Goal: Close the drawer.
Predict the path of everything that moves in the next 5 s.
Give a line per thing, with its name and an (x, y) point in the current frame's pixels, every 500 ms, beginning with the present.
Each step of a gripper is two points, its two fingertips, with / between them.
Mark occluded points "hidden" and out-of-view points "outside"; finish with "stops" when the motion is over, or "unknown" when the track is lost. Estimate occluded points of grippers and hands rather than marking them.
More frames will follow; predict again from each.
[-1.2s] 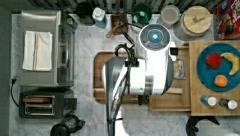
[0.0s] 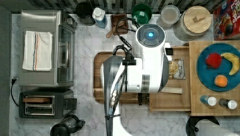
wooden drawer with black handle: (171, 79) (171, 79) (171, 79) (171, 79) (171, 79) (176, 79) (184, 79) (194, 79) (205, 79) stops
bag of chips: (169, 69) (169, 69) (169, 69) (169, 69) (169, 69) (173, 69) (181, 69) hidden hidden hidden hidden
pale wooden block: (172, 90) (172, 90) (172, 90) (172, 90) (172, 90) (176, 90) (183, 90) hidden hidden hidden hidden
gripper: (147, 71)/(135, 61) (131, 67)/(114, 59) (118, 71)/(107, 69) (118, 74)/(115, 74) (129, 74)/(126, 74) (142, 73)/(139, 74) (152, 74)/(149, 74) (163, 72)/(160, 73) (179, 70)/(176, 71) stops

